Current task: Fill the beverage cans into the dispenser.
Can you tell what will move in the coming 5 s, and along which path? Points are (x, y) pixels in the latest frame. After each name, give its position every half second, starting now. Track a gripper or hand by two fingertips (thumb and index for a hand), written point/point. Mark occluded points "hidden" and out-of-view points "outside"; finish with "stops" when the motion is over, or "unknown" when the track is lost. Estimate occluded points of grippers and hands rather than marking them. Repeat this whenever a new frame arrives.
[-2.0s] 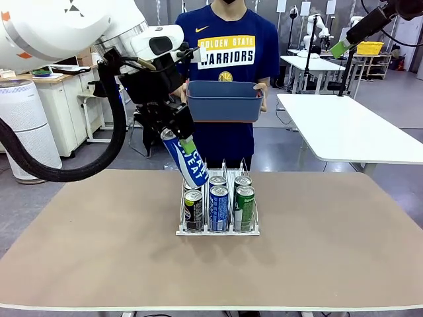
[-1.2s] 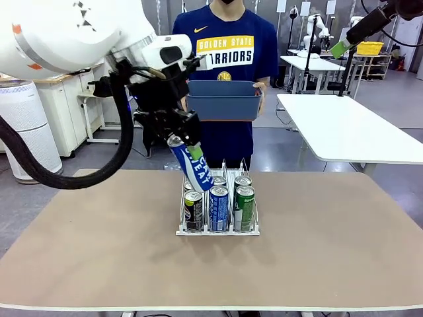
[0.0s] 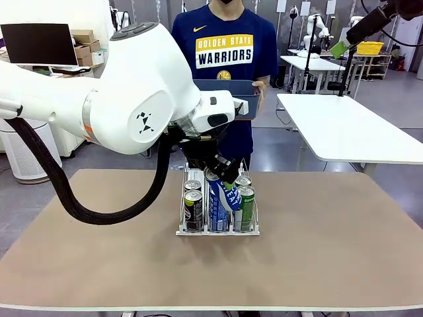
blue and white Pocari Sweat can: (223, 189) (220, 191) (217, 200) (214, 204) (212, 202) (216, 200) (218, 205) (218, 209) stops
blue drink can: (219, 209) (219, 209) (219, 209) (219, 206) (221, 201) stops
blue drink can: (217, 197) (217, 197) (217, 197) (218, 195) (218, 191) stops
robot's left gripper: (232, 186)/(215, 177) (228, 189)/(212, 179) (224, 199)/(210, 189) (220, 202)/(206, 192) (219, 200)/(205, 190) (222, 196)/(208, 187) (227, 201)/(213, 193) (224, 207)/(211, 198) (224, 207)/(211, 198) (225, 208)/(209, 198) (228, 201)/(206, 187)

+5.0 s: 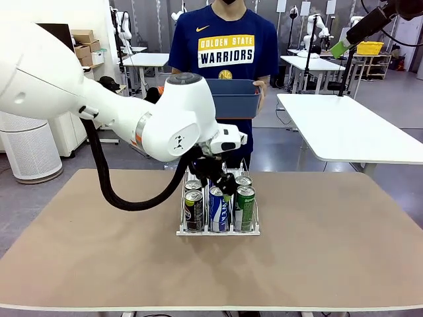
hand on the right: (253, 83)/(261, 100) (254, 83)/(262, 100) (253, 83)/(261, 100) (253, 83)/(261, 100) (254, 83)/(261, 100) (255, 84)/(262, 101) (255, 84)/(263, 101) (255, 83)/(263, 100) (255, 83)/(263, 100) (254, 82)/(261, 97) (248, 75)/(253, 81)
robot's left gripper: (228, 201)/(206, 187) (230, 188)/(206, 173) (231, 190)/(206, 175) (232, 190)/(207, 175) (224, 178)/(205, 163) (161, 141)/(150, 124) (142, 99)/(127, 85) (143, 85)/(125, 73) (147, 78)/(130, 73) (136, 64)/(122, 59) (137, 62)/(123, 57)

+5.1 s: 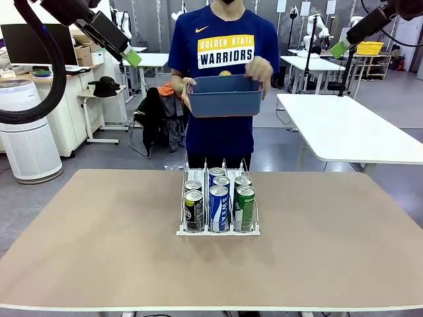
green soda can: hidden (217, 104) (221, 84) (225, 64) (235, 47) (253, 35) (271, 22) (286, 59) (288, 61) (292, 81) (293, 86)
blue plastic bin: (225, 96) (225, 102) (222, 101) (220, 100) (218, 99) (215, 99) (211, 98) (197, 101) (197, 104) (211, 102) (216, 103)
hand on the left: (196, 83)/(190, 105) (197, 87)/(190, 107) (195, 85)/(187, 105) (193, 84)/(184, 104) (190, 84)/(181, 103) (187, 83)/(178, 102) (184, 82)/(175, 101) (171, 83)/(161, 100) (171, 86)/(160, 103) (183, 85)/(172, 104) (188, 86)/(178, 106)
hand on the right: (247, 74)/(252, 78) (227, 99)/(224, 101) (227, 83)/(225, 87) (228, 68)/(226, 73) (234, 54)/(233, 59) (248, 44)/(251, 44) (262, 34)/(268, 29) (271, 61)/(283, 71) (272, 62)/(284, 73) (277, 80)/(288, 92) (277, 86)/(288, 98)

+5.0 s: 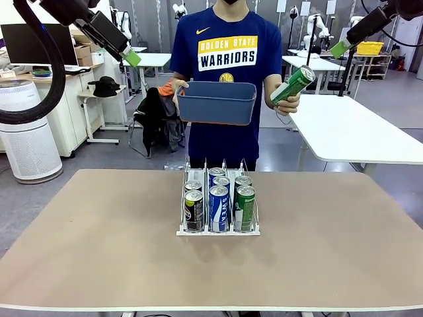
robot's right gripper: (345, 49)/(331, 56) (345, 49)/(331, 55) (339, 53)/(325, 59) (335, 62)/(322, 68) (324, 68)/(312, 72) (319, 72)/(307, 76) (314, 78)/(302, 81) (308, 84)/(297, 87) (305, 84)/(293, 86) (305, 83)/(293, 86) (297, 87)/(294, 88)

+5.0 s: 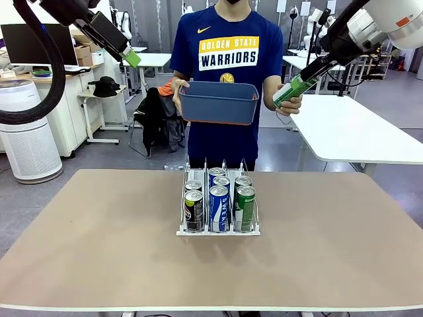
hand on the right: (280, 87)/(291, 100) (279, 87)/(290, 101) (279, 87)/(290, 101) (279, 87)/(290, 101) (279, 87)/(290, 101) (279, 87)/(290, 101) (281, 83)/(298, 106) (285, 79)/(310, 113) (282, 82)/(302, 114) (258, 86)/(260, 108) (257, 85)/(261, 107)

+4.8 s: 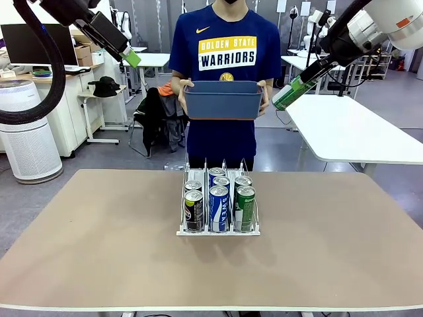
green soda can: (295, 90) (295, 90) (308, 98) (315, 133) (311, 165) (306, 177) (305, 178) (297, 178) (282, 184) (271, 195) (261, 204)
robot's right gripper: (300, 87)/(293, 89) (301, 88)/(294, 89) (315, 94)/(305, 95) (324, 123)/(314, 126) (316, 163)/(304, 166) (313, 171)/(301, 173) (313, 170)/(301, 173) (303, 172)/(289, 178) (288, 175)/(273, 182) (277, 194)/(263, 200) (269, 199)/(255, 204)

